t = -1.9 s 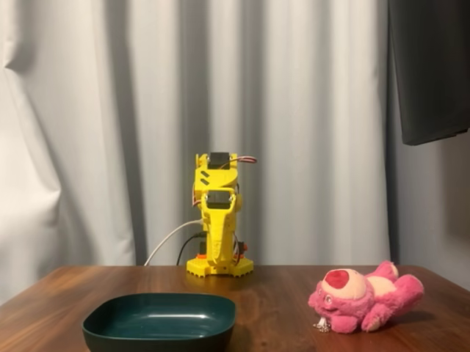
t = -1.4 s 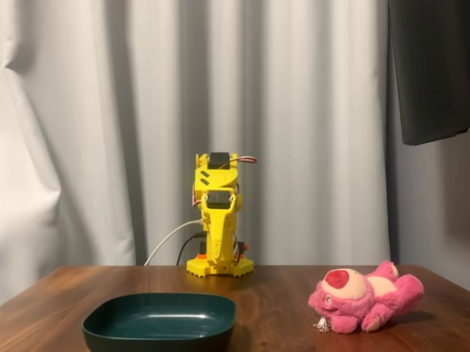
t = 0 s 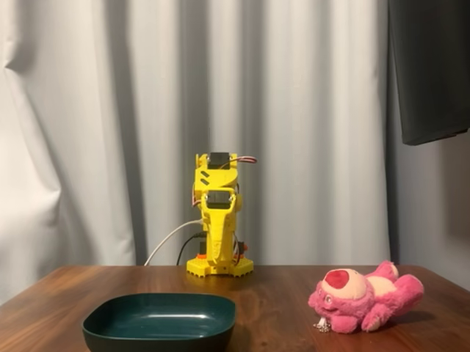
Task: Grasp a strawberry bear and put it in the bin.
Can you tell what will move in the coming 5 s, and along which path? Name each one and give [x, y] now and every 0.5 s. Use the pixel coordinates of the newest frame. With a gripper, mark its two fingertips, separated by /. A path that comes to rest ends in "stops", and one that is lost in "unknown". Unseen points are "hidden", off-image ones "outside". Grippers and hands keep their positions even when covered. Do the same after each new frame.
pink plush strawberry bear: [366, 298] [366, 298] [366, 298] [366, 298] [366, 298] [366, 298] [368, 299] [371, 299] [371, 298] [368, 296] [357, 293]
yellow robot gripper: [217, 262]/[216, 264] [217, 262]/[216, 264] [217, 262]/[216, 264] [217, 261]/[216, 263] [255, 227]/[265, 218] [295, 237]/[322, 219] [308, 259]/[341, 248] [318, 279]/[355, 279] [331, 282]/[372, 283] [333, 292]/[374, 298] [339, 290]/[362, 296]

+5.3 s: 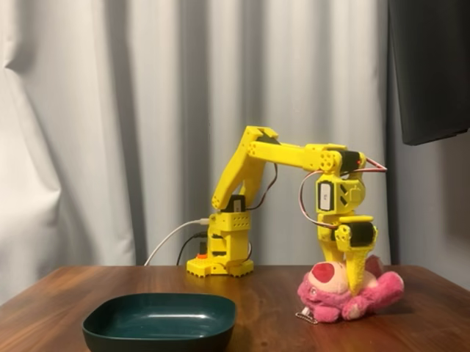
pink plush strawberry bear: [350, 290] [291, 229] [172, 210] [170, 209] [173, 216] [169, 229] [168, 259] [167, 289] [166, 312] stops
yellow robot gripper: [342, 289]/[355, 295] [284, 224]/[290, 229] [169, 205]/[162, 204] [167, 205]/[161, 203] [170, 212]/[164, 210] [171, 217]/[164, 215] [188, 205]/[183, 202] [205, 193]/[203, 189] [219, 194]/[219, 190] [223, 240]/[223, 242] [230, 262]/[231, 263]

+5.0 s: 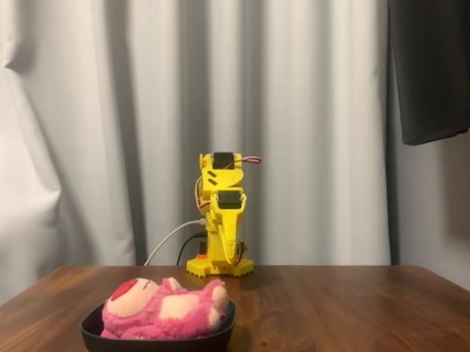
yellow robot gripper: [230, 262]/[231, 263] [223, 262]/[223, 263] stops

